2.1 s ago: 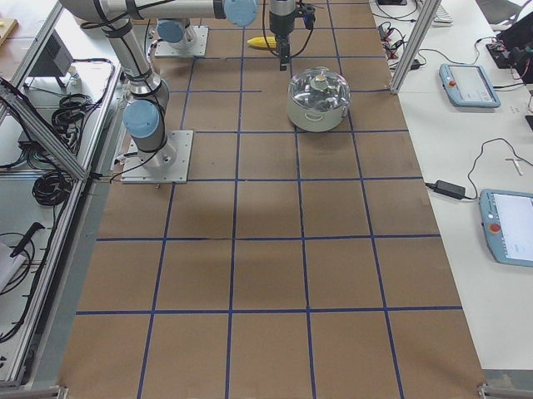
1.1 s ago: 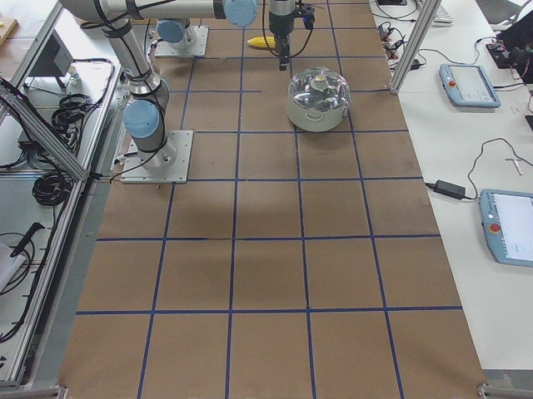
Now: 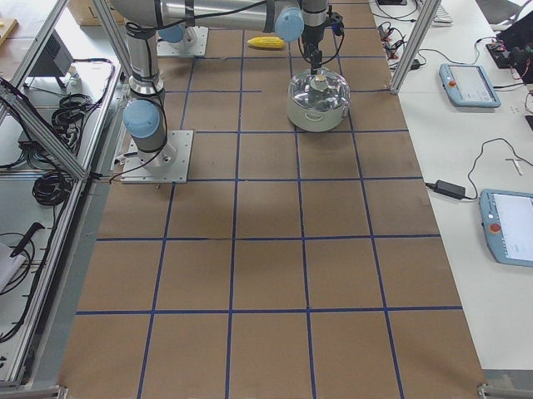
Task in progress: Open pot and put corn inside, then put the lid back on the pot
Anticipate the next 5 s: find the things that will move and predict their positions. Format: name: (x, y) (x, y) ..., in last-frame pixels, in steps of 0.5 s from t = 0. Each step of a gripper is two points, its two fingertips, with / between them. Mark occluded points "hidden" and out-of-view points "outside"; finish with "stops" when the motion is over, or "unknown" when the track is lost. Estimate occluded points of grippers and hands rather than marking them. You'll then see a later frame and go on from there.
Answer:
glass pot lid: (319, 87) (319, 87) (319, 87) (319, 87) (319, 87) (313, 83) (303, 75) (293, 67) (283, 67) (277, 68) (270, 70)
left gripper: (315, 75)/(314, 67) (319, 78)/(318, 70) (324, 81)/(323, 73) (329, 84)/(327, 76) (327, 83)/(326, 77) (319, 77)/(318, 72) (308, 69)/(308, 64) (297, 60)/(297, 55) (287, 61)/(287, 56) (281, 62)/(281, 57) (275, 64)/(275, 58)

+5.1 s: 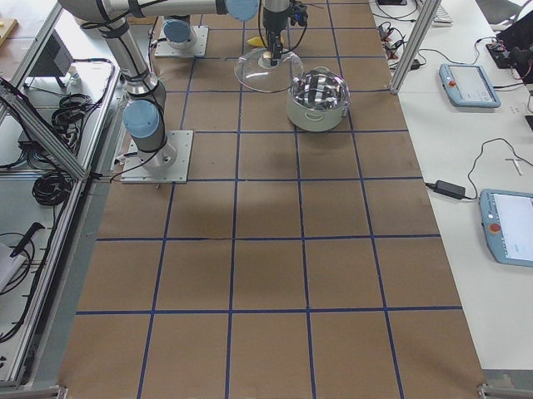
glass pot lid: (269, 70) (269, 70) (266, 75) (262, 80) (258, 85) (257, 86) (256, 87) (273, 82) (292, 76) (310, 70) (314, 75)
yellow corn cob: (266, 42) (271, 41) (285, 45) (300, 50) (315, 55) (317, 75) (318, 96) (319, 99) (321, 100) stops
left gripper: (274, 64)/(274, 58) (274, 64)/(274, 58) (271, 69)/(271, 63) (267, 74)/(267, 68) (264, 79)/(264, 73) (262, 81)/(262, 75) (262, 81)/(262, 76) (279, 76)/(279, 70) (298, 70)/(297, 64) (317, 64)/(316, 59) (321, 69)/(320, 63)
right gripper: (274, 45)/(274, 39) (279, 43)/(279, 38) (293, 48)/(293, 42) (308, 54)/(308, 47) (323, 59)/(322, 52) (327, 69)/(326, 61) (329, 79)/(328, 70) outside outside outside outside

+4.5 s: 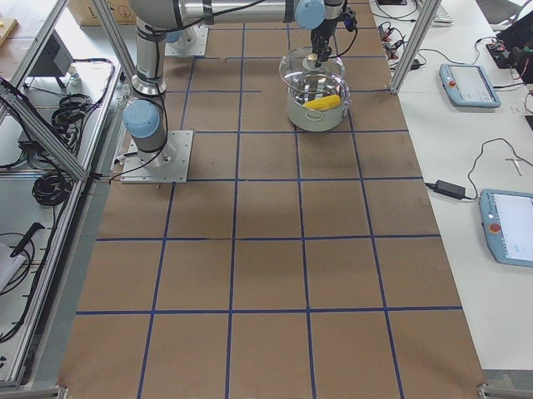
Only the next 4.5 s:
glass pot lid: (311, 70) (314, 75) (316, 81) (318, 84) (319, 87) stops
left gripper: (318, 64)/(317, 58) (321, 69)/(320, 64) (324, 75)/(323, 70) (325, 79)/(324, 73) (326, 82)/(325, 76) (328, 84)/(327, 78) (332, 85)/(330, 76) (316, 75)/(315, 67) (299, 65)/(298, 58) (290, 59)/(290, 53)

